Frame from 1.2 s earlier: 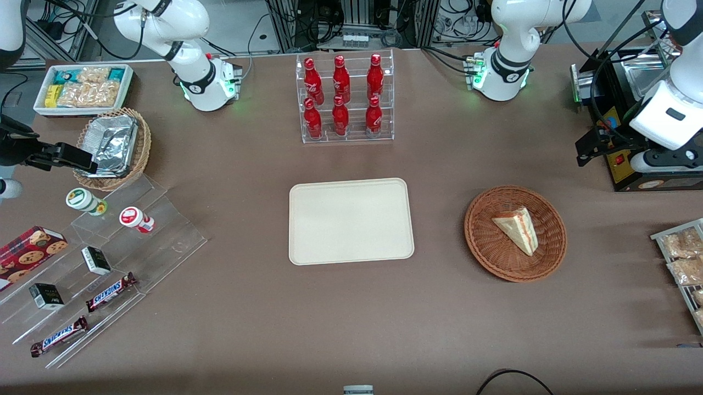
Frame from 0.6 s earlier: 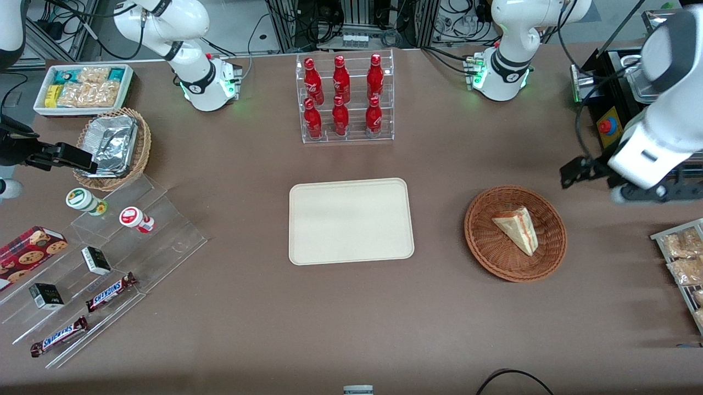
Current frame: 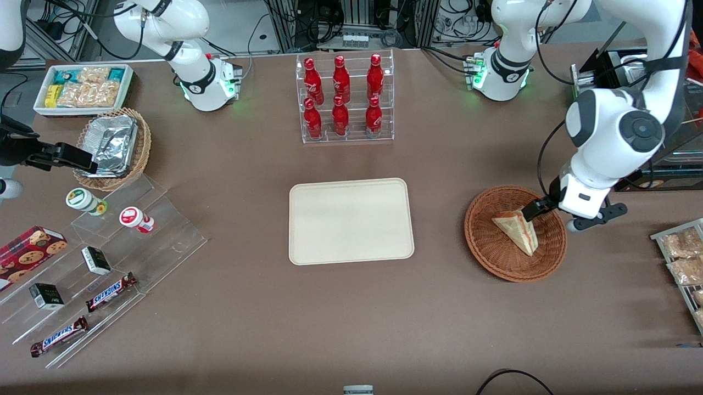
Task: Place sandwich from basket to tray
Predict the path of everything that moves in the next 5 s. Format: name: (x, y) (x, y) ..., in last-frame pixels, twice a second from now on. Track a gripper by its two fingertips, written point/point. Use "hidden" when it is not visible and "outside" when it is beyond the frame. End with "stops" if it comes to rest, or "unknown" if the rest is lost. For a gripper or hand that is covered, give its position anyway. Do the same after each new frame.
triangular sandwich: (518, 229) (518, 229) (518, 229) (523, 230) (524, 226) (472, 218) (381, 219) (354, 219) stops
gripper: (528, 218)/(557, 207) (516, 220)/(542, 206) (509, 222)/(534, 209) (511, 225)/(523, 218) (531, 214)/(537, 211) (460, 195)/(466, 193) (374, 197)/(380, 197) (354, 202)/(359, 202) (352, 203)/(357, 203) (345, 204)/(356, 204) (347, 215)/(380, 210)

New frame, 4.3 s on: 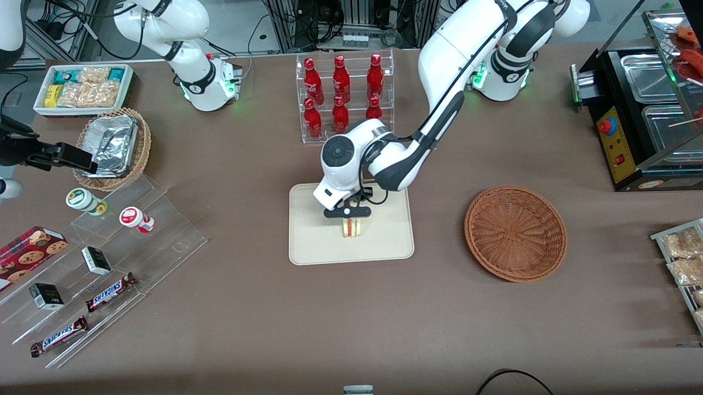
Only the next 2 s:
gripper: (349, 203)/(354, 203) (339, 212)/(364, 209) (399, 210)/(436, 199) (503, 187)/(545, 180) (560, 159)/(604, 158)

